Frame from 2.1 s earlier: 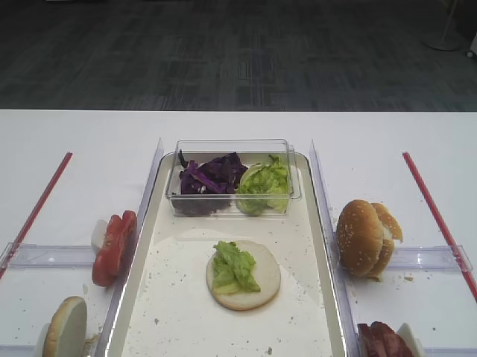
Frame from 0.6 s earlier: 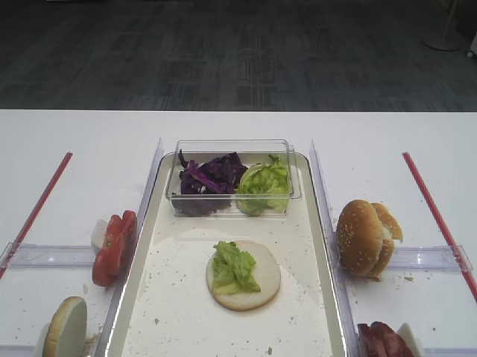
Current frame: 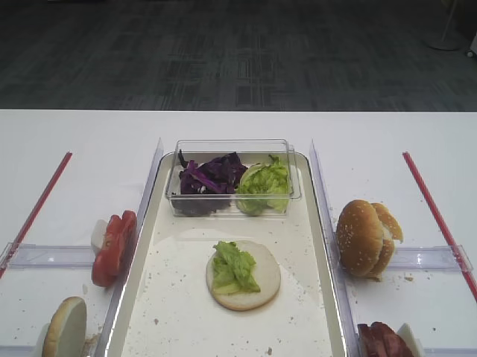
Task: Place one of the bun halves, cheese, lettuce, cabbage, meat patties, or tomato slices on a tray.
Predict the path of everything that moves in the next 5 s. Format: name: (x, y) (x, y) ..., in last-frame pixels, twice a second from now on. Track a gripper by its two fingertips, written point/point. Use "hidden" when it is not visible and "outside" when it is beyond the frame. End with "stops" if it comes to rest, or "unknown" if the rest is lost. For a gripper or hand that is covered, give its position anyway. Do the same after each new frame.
robot's left gripper: outside outside outside outside/(18, 208) (31, 214)/(81, 217) (98, 219)/(150, 221) (108, 219)/(158, 218) (118, 236)/(159, 236) (124, 237)/(158, 236) (122, 242)/(141, 244) (127, 243)/(130, 243)

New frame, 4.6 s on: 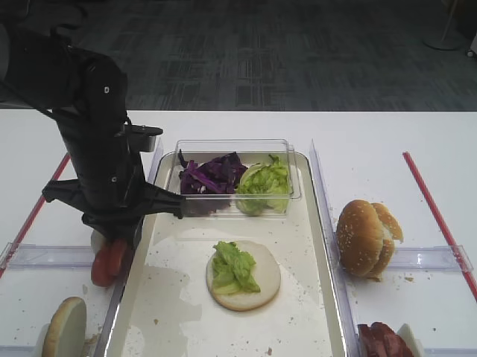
red tomato slice: (121, 244) (120, 244) (119, 238) (142, 229) (226, 217) (250, 230) (248, 254) (245, 266) (241, 267) stops
robot's left gripper: (124, 242)/(136, 243) (127, 243)/(130, 243) (127, 242)/(129, 242) (129, 219)/(131, 219) (237, 218)/(239, 218) (256, 219)/(257, 219) (250, 260)/(252, 260) (248, 264)/(260, 261) (238, 266)/(265, 260) (210, 241)/(236, 233) (212, 216)/(238, 208)

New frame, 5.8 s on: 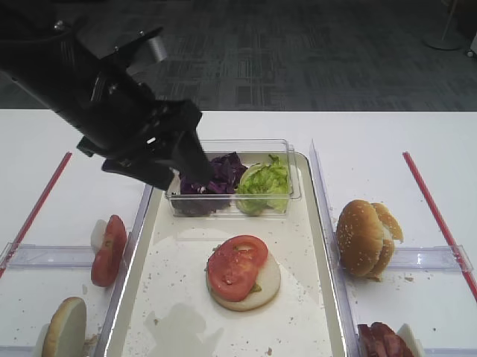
robot's left gripper: (173, 185)/(203, 181) (53, 198)/(88, 207) outside/(32, 193) outside outside outside outside stops

